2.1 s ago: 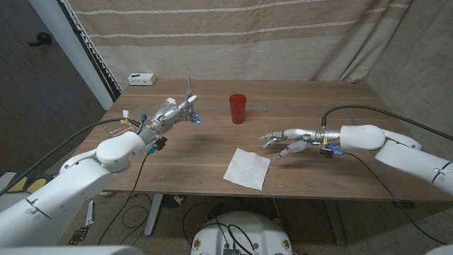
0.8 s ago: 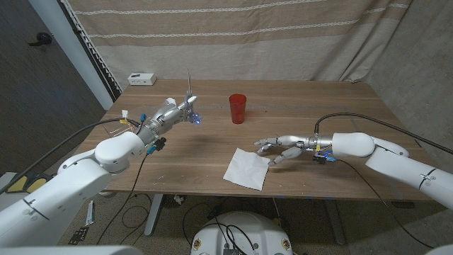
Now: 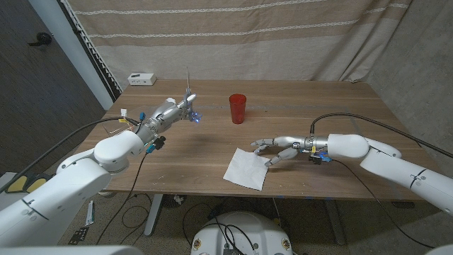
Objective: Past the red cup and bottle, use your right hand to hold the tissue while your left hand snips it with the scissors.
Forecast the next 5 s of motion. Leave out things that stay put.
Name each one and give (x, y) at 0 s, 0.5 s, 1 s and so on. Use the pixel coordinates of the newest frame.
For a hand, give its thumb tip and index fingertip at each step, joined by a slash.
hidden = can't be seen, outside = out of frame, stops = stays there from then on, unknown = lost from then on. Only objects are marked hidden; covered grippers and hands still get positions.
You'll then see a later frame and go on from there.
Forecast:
white tissue: (247, 169) (247, 169) (247, 169) (248, 170) (251, 173) (254, 172) (257, 169) (258, 159) (259, 150) (264, 135) (269, 121)
right hand: (265, 165)/(251, 145) (264, 167)/(249, 145) (262, 169)/(247, 146) (261, 169)/(246, 147) (260, 166)/(246, 148) (260, 162)/(247, 149) (261, 157)/(249, 148) (262, 148)/(254, 142) (264, 140)/(259, 136) (270, 127)/(266, 124) (277, 115)/(273, 111)

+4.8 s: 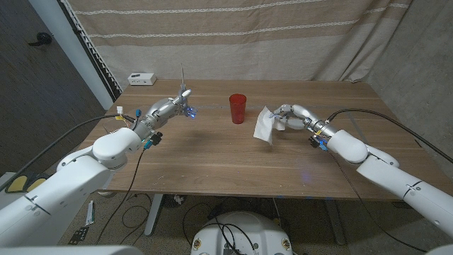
white tissue: (268, 125) (270, 115) (273, 108) (273, 100) (273, 92) (272, 85) (271, 79) (271, 74) (271, 69) (272, 65) (274, 63)
scissors: (183, 93) (183, 94) (183, 94) (184, 95) (185, 96) (186, 96) (189, 98) (193, 100) (198, 102) (204, 101) (213, 98)
left hand: (191, 91)/(194, 110) (190, 91)/(193, 111) (190, 92)/(193, 113) (191, 94)/(194, 114) (192, 94)/(195, 115) (193, 95)/(196, 115) (195, 95)/(198, 117) (198, 98)/(201, 119) (203, 100)/(206, 121) (208, 98)/(213, 120) (217, 95)/(221, 117)
right hand: (275, 119)/(270, 115) (280, 109)/(276, 106) (285, 103)/(282, 100) (287, 97)/(283, 93) (287, 89)/(284, 85) (287, 84)/(285, 80) (287, 79)/(284, 75) (287, 75)/(284, 71) (286, 71)/(285, 67) (287, 68)/(286, 64) (287, 67)/(287, 62)

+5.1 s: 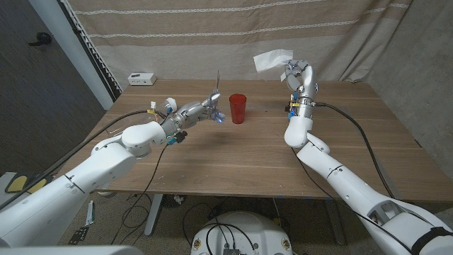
scissors: (215, 98) (223, 97) (229, 98) (234, 96) (240, 93) (244, 91) (248, 90) (252, 90) (255, 90) stops
left hand: (219, 94)/(223, 117) (226, 93)/(229, 115) (232, 94)/(234, 117) (237, 92)/(238, 115) (242, 90)/(244, 112) (246, 88)/(249, 110) (251, 87)/(253, 109) (254, 87)/(256, 108) (256, 86)/(258, 108) stops

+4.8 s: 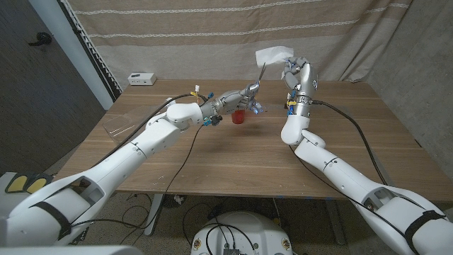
white tissue: (275, 58) (272, 58) (269, 58) (267, 59) (266, 60) (266, 60) (266, 60) (265, 61) stops
right hand: (287, 64)/(286, 59) (285, 64)/(284, 59) (283, 64)/(281, 60) (280, 65)/(279, 61) (279, 66)/(278, 62) (279, 67)/(278, 63) (278, 67)/(278, 63) (277, 68)/(277, 64) (277, 69)/(276, 64) stops

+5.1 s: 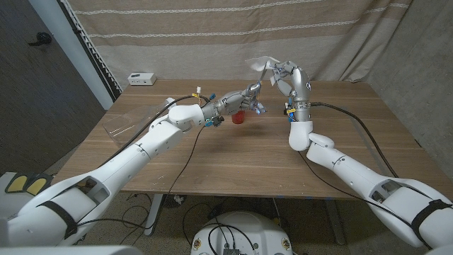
left hand: (260, 85)/(263, 108) (260, 85)/(263, 108) (261, 86)/(264, 109) (262, 88)/(264, 109) (263, 92)/(264, 109) (263, 97)/(263, 109) (261, 98)/(262, 109) (261, 98)/(260, 110) (258, 98)/(259, 110) (255, 97)/(256, 109) (251, 97)/(254, 108)

